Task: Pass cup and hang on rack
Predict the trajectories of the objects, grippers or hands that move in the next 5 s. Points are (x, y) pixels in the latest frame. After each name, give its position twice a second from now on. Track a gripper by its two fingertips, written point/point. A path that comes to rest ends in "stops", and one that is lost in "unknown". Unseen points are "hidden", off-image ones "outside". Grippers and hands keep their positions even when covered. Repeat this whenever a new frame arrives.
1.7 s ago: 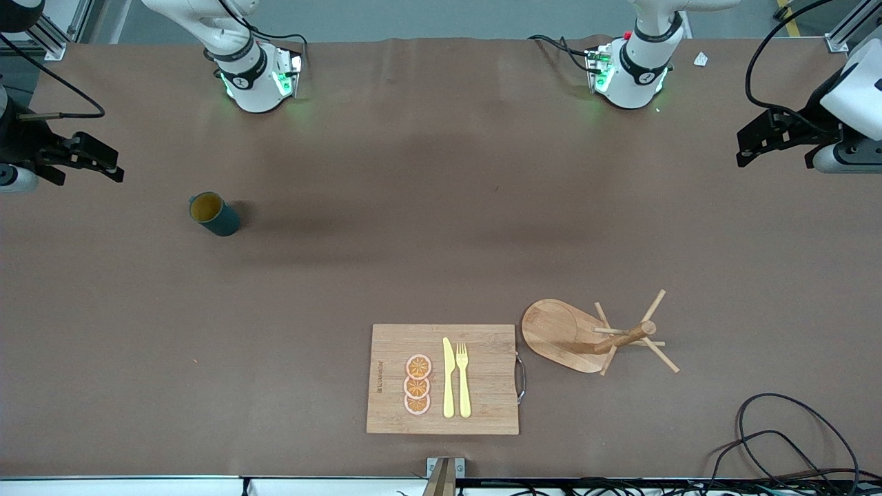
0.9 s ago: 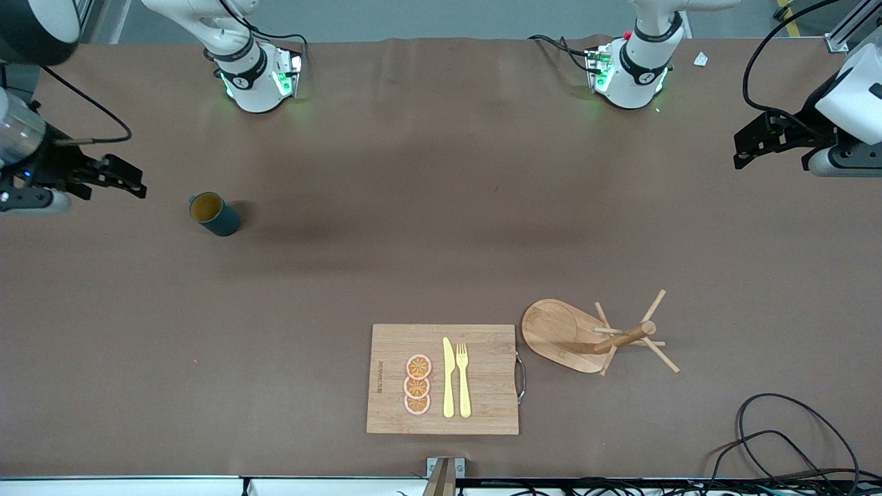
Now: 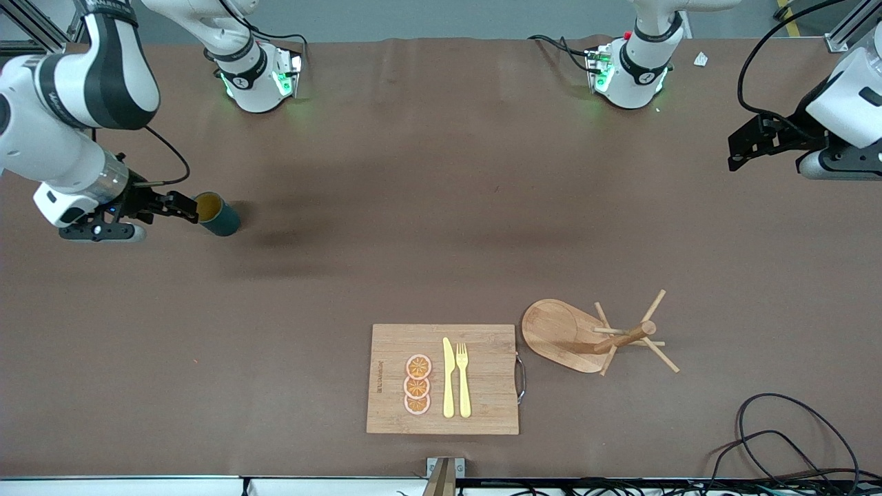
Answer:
dark teal mug: (214, 214) (214, 214) (214, 214) (214, 214) (214, 214) (214, 214) (214, 214) (215, 212) (238, 217) (314, 214) (401, 210)
robot's right gripper: (152, 219)/(194, 219) (181, 217)/(218, 219) (194, 216)/(230, 218) (200, 215)/(235, 218) (206, 209)/(240, 212) (210, 212)/(234, 214) (222, 213)/(223, 213) (222, 211)/(223, 212) (239, 215)/(240, 215) (329, 203)/(330, 204) (414, 213)/(415, 214)

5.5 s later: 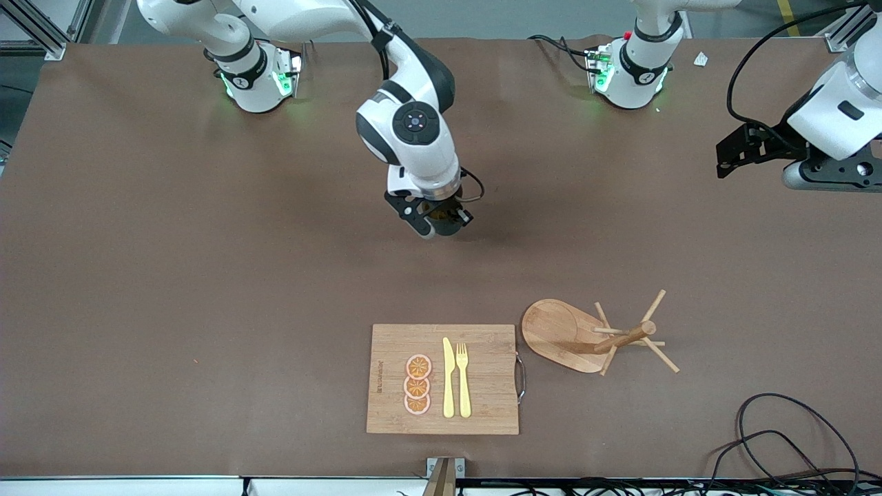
dark teal mug: (444, 214) (470, 209) stops
robot's left gripper: (721, 173)/(782, 176) (721, 174)/(782, 177) (719, 179)/(780, 182) (718, 182)/(778, 183) (718, 184)/(778, 184) (718, 184)/(779, 184) (687, 177)/(747, 180) (589, 174)/(646, 172) (503, 179)/(554, 169) (441, 174)/(483, 153) (419, 174)/(450, 149)
robot's right gripper: (453, 219)/(454, 220) (481, 215)/(482, 216) (478, 216)/(479, 217) (480, 215)/(481, 216) (479, 212)/(485, 215) (476, 200)/(503, 219) (420, 203)/(459, 221) (286, 221)/(337, 229) (188, 220)/(242, 224) (77, 215)/(136, 214) (40, 206)/(100, 206)

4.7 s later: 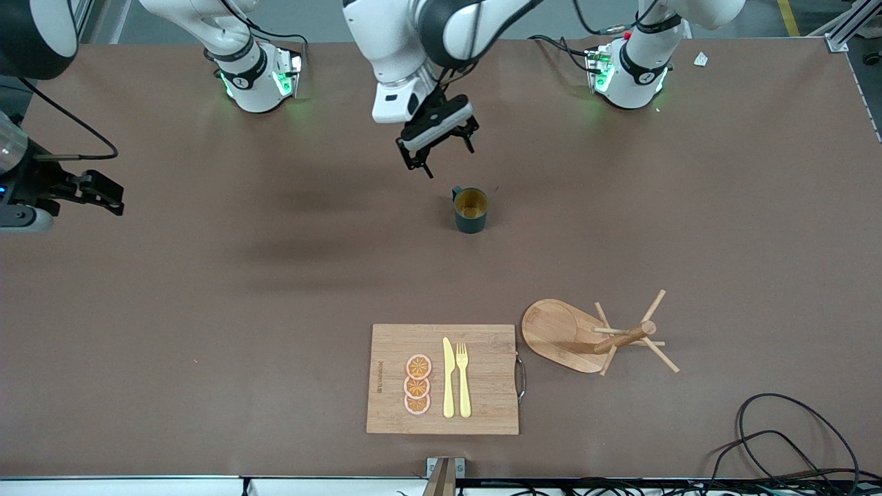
dark teal mug: (470, 209) (470, 209) (470, 209) (470, 209) (470, 209) (470, 213) (465, 216) (482, 241) (500, 266) (519, 292) (541, 307)
robot's left gripper: (430, 174)/(467, 151) (421, 175)/(450, 150) (434, 179)/(459, 156) (440, 191)/(462, 171) (445, 199)/(464, 184) (452, 207)/(466, 196) (450, 206)/(457, 201) (437, 213)/(443, 207) (464, 228)/(469, 220) (518, 285)/(518, 274) (565, 316)/(563, 304)
robot's right gripper: (58, 210)/(117, 210) (37, 205)/(97, 205) (3, 202)/(57, 200) (8, 203)/(63, 201) (8, 203)/(63, 200) (9, 204)/(64, 200) (25, 203)/(79, 202) (39, 201)/(92, 200) stops

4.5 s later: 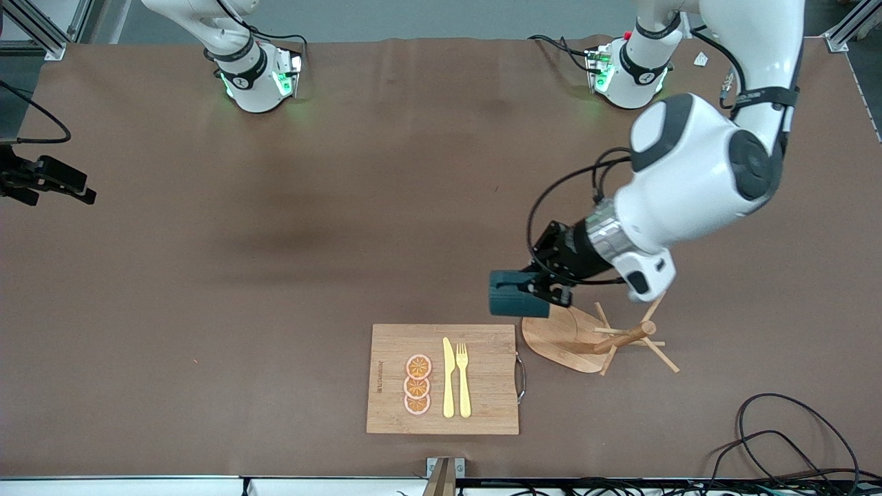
dark teal mug: (520, 293) (543, 308) (566, 322) (584, 332) (588, 333) (592, 333) stops
robot's left gripper: (521, 288)/(521, 277) (567, 317)/(565, 305) (574, 320)/(573, 309) (602, 333)/(601, 322) (608, 336)/(606, 325) (615, 339)/(613, 327) (616, 349)/(612, 306) (620, 301)/(638, 263) (686, 230)/(739, 217) (746, 176)/(810, 174) (740, 154)/(802, 153)

